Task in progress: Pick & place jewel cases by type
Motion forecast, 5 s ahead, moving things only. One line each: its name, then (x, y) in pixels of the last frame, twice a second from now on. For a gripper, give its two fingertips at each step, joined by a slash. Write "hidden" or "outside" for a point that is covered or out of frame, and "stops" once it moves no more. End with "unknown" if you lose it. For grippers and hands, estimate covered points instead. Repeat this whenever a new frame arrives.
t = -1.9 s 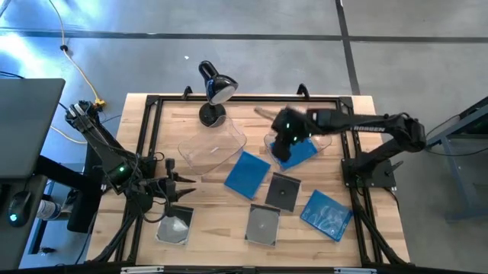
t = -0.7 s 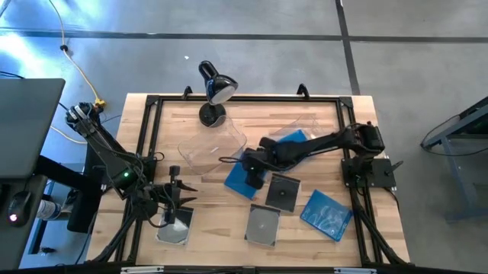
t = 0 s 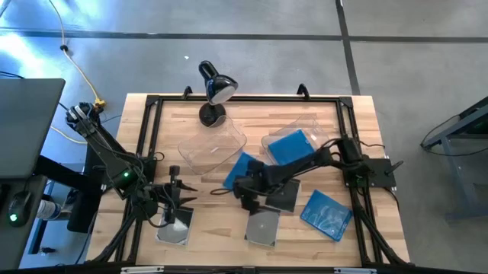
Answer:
blue plastic disc case: (246, 176) (237, 190) (237, 191) (234, 198) (232, 204) (233, 204) (235, 203) (235, 202) (234, 204) stops
robot's left gripper: (198, 191)/(197, 198) (197, 192)/(197, 198) (197, 196)/(196, 202) (196, 197)/(195, 203) (198, 202)/(197, 208) (210, 212)/(209, 218) (216, 209)/(216, 215) (216, 210)/(216, 215) (213, 210)/(213, 216) stops
robot's right gripper: (245, 189)/(246, 182) (235, 208)/(236, 201) (236, 196)/(237, 188) (239, 203)/(241, 195) (234, 197)/(236, 189) (239, 186)/(243, 180) (242, 188)/(246, 182) (240, 190)/(243, 185) (240, 193)/(243, 187) (237, 191)/(241, 185) (248, 188)/(252, 182)

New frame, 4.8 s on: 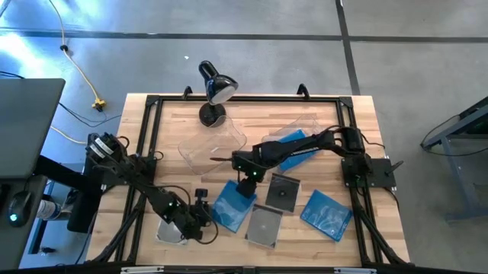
blue plastic disc case: (233, 206) (231, 207) (231, 208) (229, 211) (229, 211) (227, 210) (222, 202) (253, 156) (304, 118) (300, 129) (293, 133)
robot's left gripper: (213, 210)/(212, 216) (210, 213)/(209, 218) (210, 213)/(209, 219) (210, 214)/(209, 219) (211, 213)/(211, 218) (209, 216)/(208, 222) (205, 210)/(204, 216) (202, 200)/(201, 207) (202, 193)/(202, 199) stops
robot's right gripper: (247, 190)/(250, 185) (250, 192)/(255, 187) (247, 200)/(251, 195) (236, 208)/(239, 204) (234, 207)/(236, 204) (232, 205)/(232, 205) (227, 198)/(227, 197) (256, 159)/(257, 158) (312, 116)/(313, 116) (302, 134)/(303, 134) (291, 141)/(291, 140)

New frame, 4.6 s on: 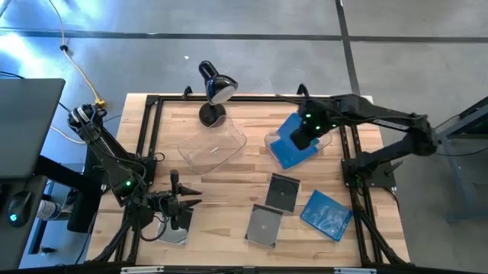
blue plastic disc case: (297, 132) (291, 134) (285, 135) (279, 136) (280, 135) (280, 135) (281, 136) (281, 140) stops
blue plastic disc case: (294, 147) (291, 146) (288, 145) (285, 144) stops
clear plastic container: (298, 141) (296, 140) (293, 139) (291, 138) stops
robot's left gripper: (202, 194)/(202, 201) (202, 198)/(202, 204) (202, 198)/(202, 204) (202, 198)/(202, 205) (202, 198)/(202, 205) (202, 197)/(202, 204) (202, 194)/(202, 200) (202, 191)/(202, 198) (203, 195)/(203, 202) (212, 200)/(211, 207) (217, 193)/(217, 200)
robot's right gripper: (299, 135)/(300, 135) (292, 139)/(293, 138) (288, 132)/(289, 132) (280, 136)/(281, 136) (282, 133)/(285, 132) (283, 135)/(287, 133) (296, 126)/(301, 124) (299, 122)/(304, 119) (300, 177)/(305, 173) (304, 225)/(307, 220) (303, 201)/(306, 198)

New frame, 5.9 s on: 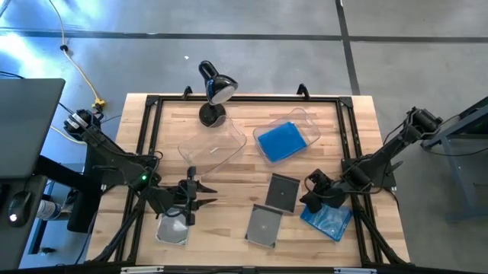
glossy blue disc case: (326, 215) (326, 215) (326, 215) (326, 215) (326, 215) (326, 215) (326, 215) (326, 215) (326, 216) (316, 221) (314, 222)
robot's left gripper: (217, 193)/(217, 200) (217, 193)/(217, 200) (217, 193)/(217, 200) (217, 193)/(217, 200) (217, 193)/(217, 200) (217, 196)/(217, 203) (219, 193)/(219, 199) (238, 203)/(238, 204) (263, 205)/(263, 205) (264, 211)/(264, 211) (278, 229)/(278, 229)
robot's right gripper: (300, 201)/(303, 199) (301, 203)/(304, 201) (301, 204)/(304, 201) (301, 205)/(304, 204) (304, 207)/(308, 205) (316, 204)/(321, 201) (323, 200)/(327, 197) (325, 199)/(329, 196) (327, 201)/(331, 198) (309, 204)/(312, 201) (320, 204)/(323, 201)

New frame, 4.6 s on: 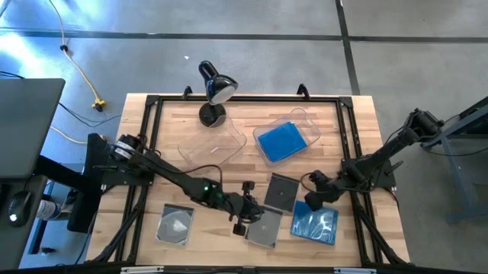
robot's left gripper: (264, 212)/(264, 213) (283, 232)/(283, 233) (299, 246)/(298, 249) (299, 238)/(299, 238) (301, 239)/(301, 239) (296, 238)/(296, 238) (297, 225)/(297, 226) (299, 218)/(299, 218) (296, 226)/(296, 226) (289, 221)/(289, 221) (271, 201)/(271, 201)
robot's right gripper: (305, 203)/(308, 201) (322, 207)/(325, 203) (320, 207)/(323, 203) (315, 204)/(318, 201) (313, 206)/(317, 200) (313, 208)/(317, 202) (312, 212)/(314, 207) (306, 219)/(307, 214) (308, 215)/(309, 211) (309, 216)/(310, 214) (306, 217)/(306, 217)

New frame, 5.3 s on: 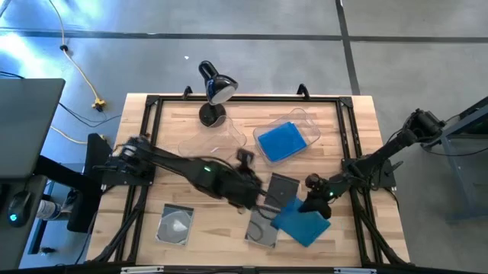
glossy blue disc case: (301, 221) (278, 176) (299, 121) (294, 122) (287, 124) (282, 130) (277, 135) stops
robot's left gripper: (255, 172)/(255, 172) (235, 140)/(235, 140) (229, 135)/(229, 135) (229, 134)/(229, 134) (229, 134)/(229, 134) (229, 134)/(229, 134) (229, 134)/(229, 134) (229, 134)/(229, 134) (205, 152)/(205, 152) (185, 202)/(185, 202) (158, 204)/(158, 205)
robot's right gripper: (298, 212)/(298, 212) (285, 170)/(285, 170) (304, 124)/(305, 123) (299, 122)/(299, 122) (286, 127)/(289, 127) (291, 122)/(298, 120) (294, 114)/(301, 112) (277, 124)/(282, 120) (276, 151)/(278, 146) (259, 184)/(260, 178) (252, 190)/(253, 184)

